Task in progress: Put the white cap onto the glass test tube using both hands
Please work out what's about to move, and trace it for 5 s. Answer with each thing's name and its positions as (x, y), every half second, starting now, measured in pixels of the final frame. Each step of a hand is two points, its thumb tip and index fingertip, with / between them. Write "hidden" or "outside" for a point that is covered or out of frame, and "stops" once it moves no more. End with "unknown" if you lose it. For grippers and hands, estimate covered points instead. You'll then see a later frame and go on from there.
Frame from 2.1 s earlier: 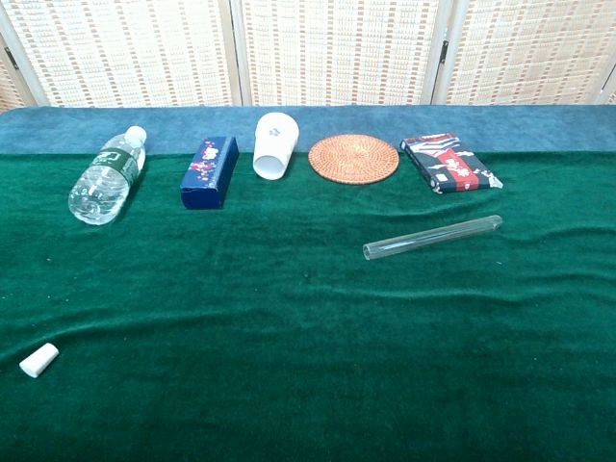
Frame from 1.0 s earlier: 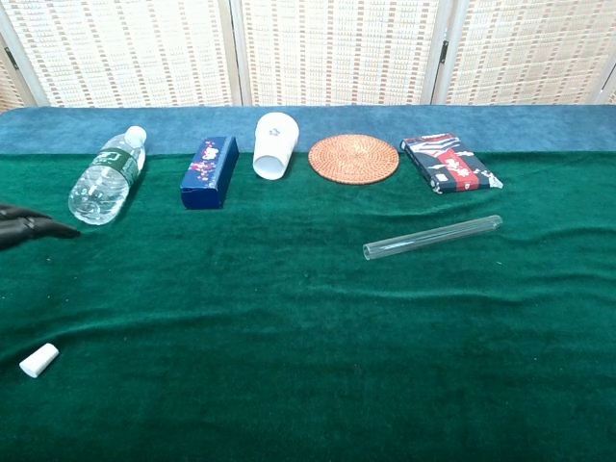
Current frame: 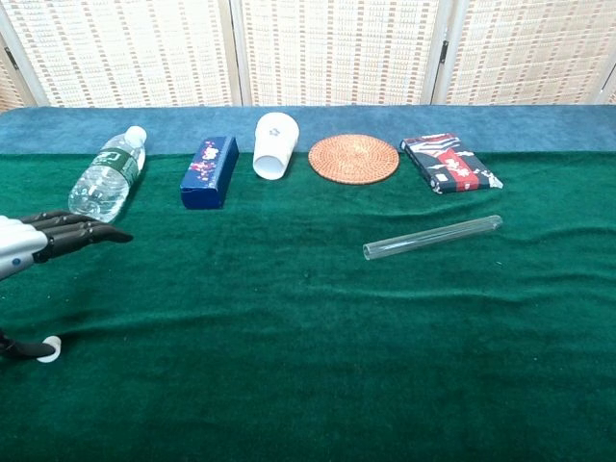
white cap: (49, 349) (50, 337) (48, 333) (47, 334) (48, 334) (47, 334) (47, 334) (47, 334) (48, 332) (45, 315) (36, 270)
left robot hand: (54, 349)/(132, 238) (56, 331)/(127, 224) (47, 319)/(117, 212) (39, 320)/(96, 237) (39, 330)/(64, 300) (40, 342)/(70, 313) (39, 345)/(66, 319) (40, 345)/(59, 324) (41, 340)/(58, 324) (40, 321)/(55, 306) (31, 276)/(42, 259)

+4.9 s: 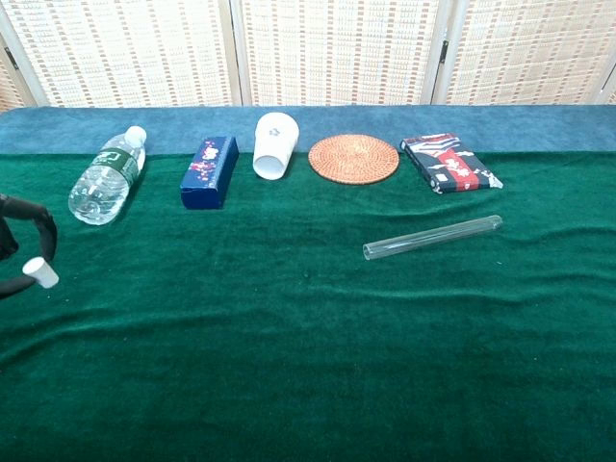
white cap: (40, 272) (26, 266) (19, 275) (21, 279) (19, 281) (16, 276) (19, 238) (57, 164) (119, 129) (174, 119) (189, 121)
glass test tube: (433, 237) (433, 237) (433, 237) (433, 237) (433, 238) (431, 236) (419, 216) (386, 186) (316, 195) (274, 196) (267, 192)
left robot hand: (35, 278)/(46, 262) (21, 273)/(31, 256) (13, 282)/(25, 264) (15, 286)/(27, 269) (13, 288)/(25, 270) (9, 283)/(20, 266) (11, 243)/(22, 225) (47, 170)/(59, 149) (110, 137)/(121, 111) (167, 130)/(178, 102) (181, 133)/(193, 105)
right robot hand: outside (592, 190)/(549, 153) (471, 228)/(443, 203) (455, 244)/(435, 226) (445, 244)/(432, 230) (442, 242)/(432, 228) (433, 227)/(423, 209) (402, 206)/(396, 186) (333, 219)/(331, 200) (292, 224)/(292, 205) (285, 220)/(285, 201)

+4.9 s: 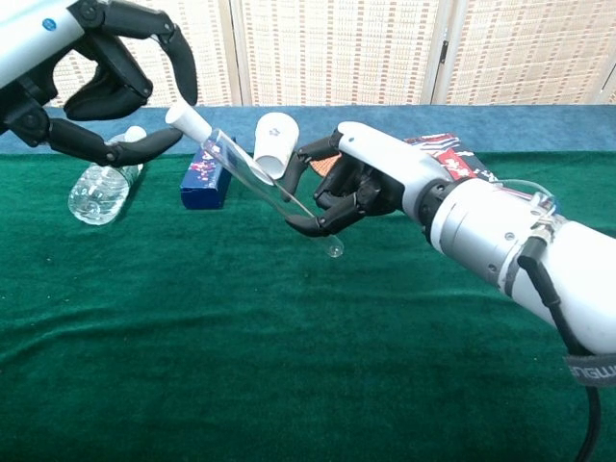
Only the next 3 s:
white cap: (189, 121) (191, 122) (190, 121) (192, 123) (193, 127) (219, 177) (271, 243)
glass test tube: (269, 192) (263, 192) (262, 190) (253, 190) (252, 193) (295, 209) (353, 226)
left robot hand: (181, 133)/(192, 105) (183, 132)/(195, 105) (180, 131)/(192, 104) (185, 135)/(196, 108) (188, 139)/(200, 114) (152, 162)/(189, 20) (110, 171)/(141, 39)
right robot hand: (286, 219)/(286, 200) (279, 220)/(279, 202) (277, 218)/(277, 199) (267, 218)/(268, 199) (263, 220)/(265, 201) (306, 225)/(306, 207) (362, 232)/(358, 218)

